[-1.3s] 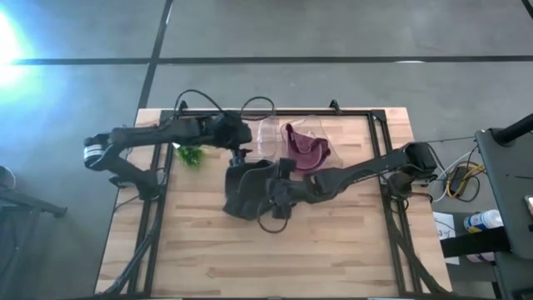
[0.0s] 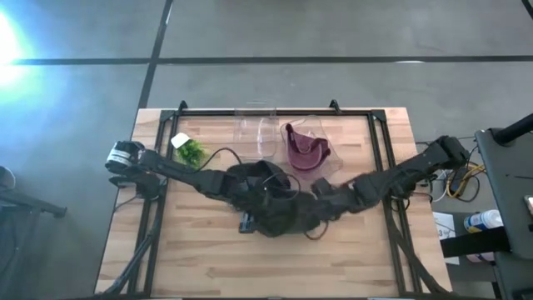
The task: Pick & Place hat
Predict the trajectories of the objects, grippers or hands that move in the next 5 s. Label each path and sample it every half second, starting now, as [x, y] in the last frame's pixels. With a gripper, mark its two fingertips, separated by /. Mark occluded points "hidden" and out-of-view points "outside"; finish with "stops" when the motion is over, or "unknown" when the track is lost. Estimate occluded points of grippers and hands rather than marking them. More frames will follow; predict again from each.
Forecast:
dark gray baseball cap: [281, 215] [282, 216] [283, 217] [282, 220] [280, 221] [281, 203] [275, 215] [270, 223] [265, 213] [261, 199] [259, 187]
robot's left gripper: [266, 207]/[265, 219] [254, 216]/[253, 228] [241, 214]/[243, 225] [251, 217]/[254, 227] [238, 204]/[243, 216] [236, 186]/[244, 194] [266, 190]/[273, 199] [261, 187]/[268, 197] [254, 182]/[261, 193] [248, 169]/[257, 179] [255, 153]/[265, 164]
robot's right gripper: [303, 215]/[312, 209] [312, 223]/[320, 223] [308, 219]/[315, 218] [298, 224]/[304, 222] [301, 224]/[301, 224] [313, 200]/[313, 200] [293, 220]/[293, 219] [282, 217]/[282, 216] [279, 208]/[280, 208] [278, 195]/[278, 195] [272, 189]/[272, 189]

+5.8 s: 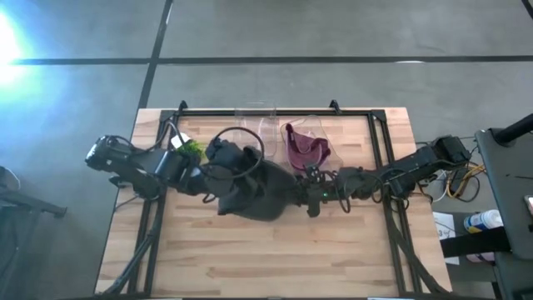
dark gray baseball cap: [257, 191] [254, 190] [252, 188] [252, 179] [252, 170] [253, 166] [253, 162] [259, 148] [263, 134] [259, 129] [251, 134]
robot's left gripper: [252, 152]/[262, 162] [246, 152]/[255, 163] [231, 161]/[237, 173] [208, 157]/[215, 168] [212, 153]/[219, 164] [236, 164]/[243, 176] [238, 156]/[245, 169] [223, 135]/[233, 147] [199, 136]/[209, 147] [197, 143]/[205, 153] [194, 146]/[201, 156]
robot's right gripper: [273, 194]/[273, 194] [273, 194]/[272, 192] [272, 190]/[272, 190] [273, 186]/[273, 186] [272, 175]/[271, 175] [271, 173]/[271, 173] [271, 173]/[271, 173] [274, 158]/[274, 158] [286, 138]/[286, 138] [268, 138]/[268, 138] [262, 141]/[262, 141]

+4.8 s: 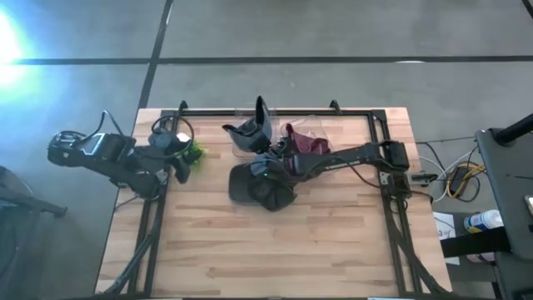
dark gray baseball cap: [252, 132] [250, 137] [247, 142] [245, 148] stops
robot's left gripper: [193, 145]/[201, 154] [194, 146]/[201, 157] [194, 149]/[201, 159] [189, 145]/[197, 156] [192, 147]/[200, 157] [201, 145]/[210, 154] [190, 122]/[199, 129] [181, 124]/[188, 134] [179, 138]/[185, 148] [180, 141]/[186, 151] [183, 142]/[187, 149]
robot's right gripper: [258, 140]/[258, 140] [264, 142]/[264, 142] [253, 151]/[253, 151] [242, 153]/[246, 156] [230, 166]/[237, 166] [241, 174]/[250, 172] [266, 183]/[272, 176] [273, 193]/[278, 186] [276, 193]/[281, 186] [276, 187]/[281, 182] [276, 185]/[281, 180]

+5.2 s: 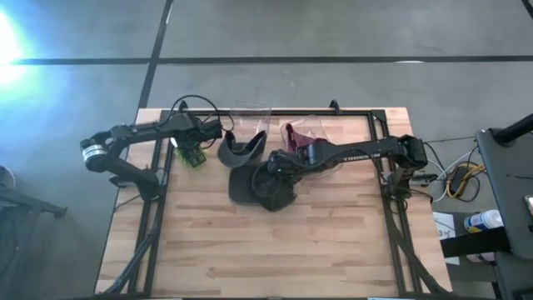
small green plant in white pot: [188, 150] [188, 150] [188, 150] [189, 151] [189, 151] [195, 145] [193, 146] [194, 146] [198, 144] stops

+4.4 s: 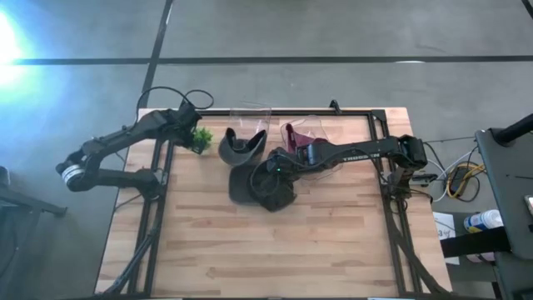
black baseball cap: [261, 186] [261, 186] [261, 186] [261, 186] [261, 186] [261, 186] [262, 184] [262, 186] [257, 191] [251, 195] [245, 198]
robot's left gripper: [188, 140]/[189, 140] [182, 137]/[187, 140] [196, 136]/[200, 143] [220, 188]/[218, 197] [238, 199]/[237, 207] [244, 204]/[243, 212] [250, 196]/[251, 202] [254, 198]/[254, 198] [244, 213]/[244, 214] [244, 202]/[244, 202] [226, 205]/[226, 206]
robot's right gripper: [273, 181]/[278, 177] [273, 181]/[278, 177] [273, 182]/[278, 178] [283, 188]/[287, 183] [286, 198]/[290, 192] [287, 203]/[290, 197] [288, 206]/[291, 200] [289, 208]/[292, 202] [298, 208]/[299, 203] [297, 204]/[297, 203] [304, 197]/[305, 196]

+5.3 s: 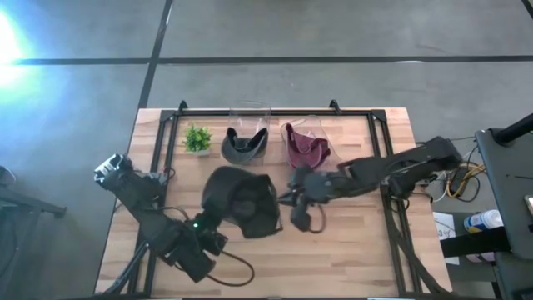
black baseball cap: [242, 201] [239, 208] [237, 216] [221, 223] [235, 211] [236, 228] [238, 232] [242, 234] [242, 236] stops
robot's left gripper: [226, 213]/[226, 213] [227, 220]/[227, 220] [222, 226]/[222, 227] [208, 233]/[208, 234] [220, 224]/[220, 225] [223, 240]/[223, 241] [233, 239]/[233, 239] [230, 242]/[230, 242] [235, 245]/[235, 246] [229, 246]/[229, 246] [230, 246]/[230, 246]
robot's right gripper: [280, 202]/[280, 201] [244, 220]/[244, 219] [248, 216]/[248, 215] [276, 236]/[276, 235] [270, 247]/[271, 246] [273, 243]/[274, 242] [268, 256]/[268, 255] [252, 238]/[253, 237] [247, 245]/[247, 244] [245, 244]/[246, 243] [251, 260]/[251, 255]

